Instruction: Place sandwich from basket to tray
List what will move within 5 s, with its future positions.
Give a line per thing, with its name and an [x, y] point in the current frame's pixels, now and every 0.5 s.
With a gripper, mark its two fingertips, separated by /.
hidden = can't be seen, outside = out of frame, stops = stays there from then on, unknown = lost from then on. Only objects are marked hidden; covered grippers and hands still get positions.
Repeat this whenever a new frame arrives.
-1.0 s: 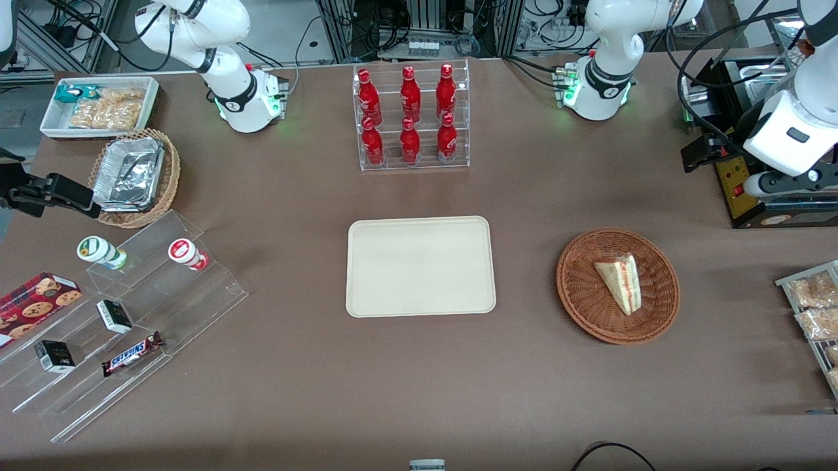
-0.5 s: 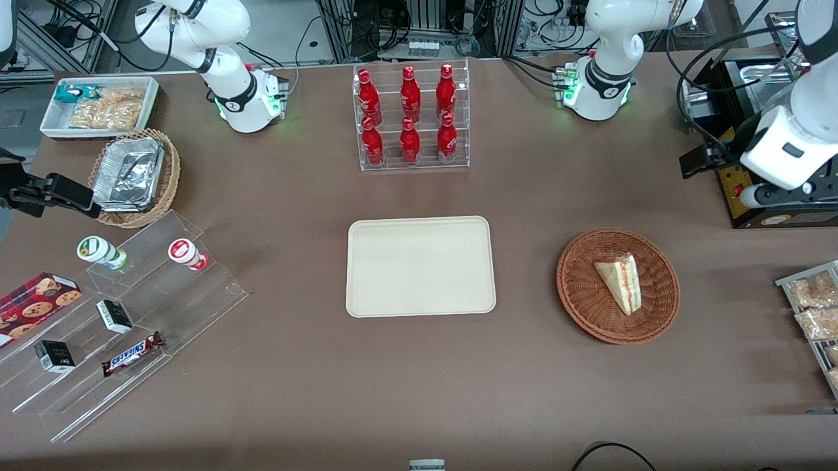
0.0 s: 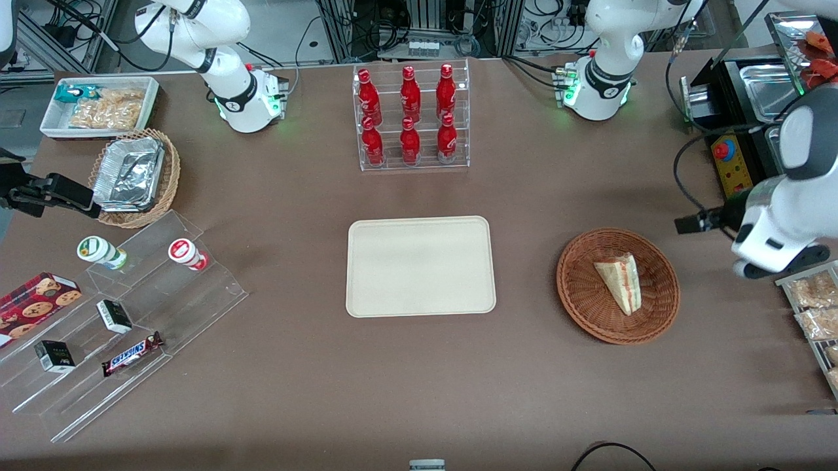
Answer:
wrapped triangular sandwich: [621, 281] [621, 281] [621, 281] [621, 281] [621, 281] [627, 290] [587, 289] [509, 274] [461, 273] [436, 278] [422, 274]
gripper: [679, 224]/[724, 211] [641, 262]/[676, 244] [613, 270]/[641, 249] [605, 276]/[633, 255] [606, 274]/[623, 261] [619, 276]/[624, 272] [599, 266]/[605, 263] [510, 239]/[516, 237] [449, 254]/[455, 252] [428, 252]/[434, 250] [417, 250]/[424, 248]

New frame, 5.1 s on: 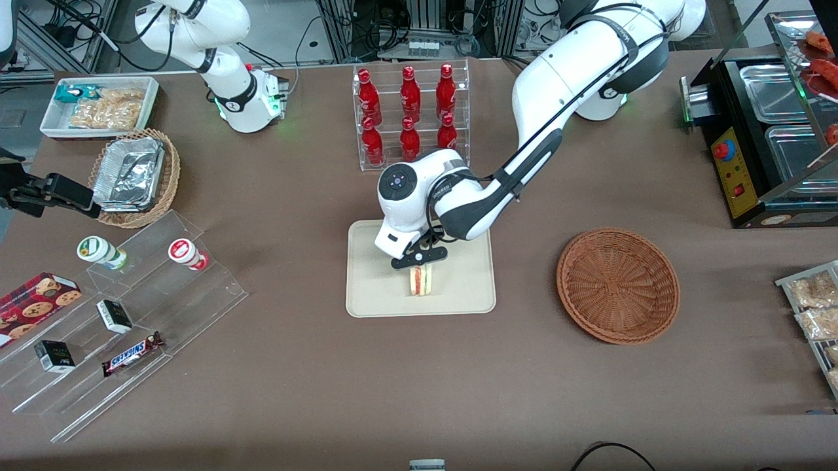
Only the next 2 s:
gripper: [416, 251]/[424, 249] [407, 261]/[436, 254] [445, 287]/[483, 271] [565, 280]/[609, 260] [675, 247]/[726, 232]

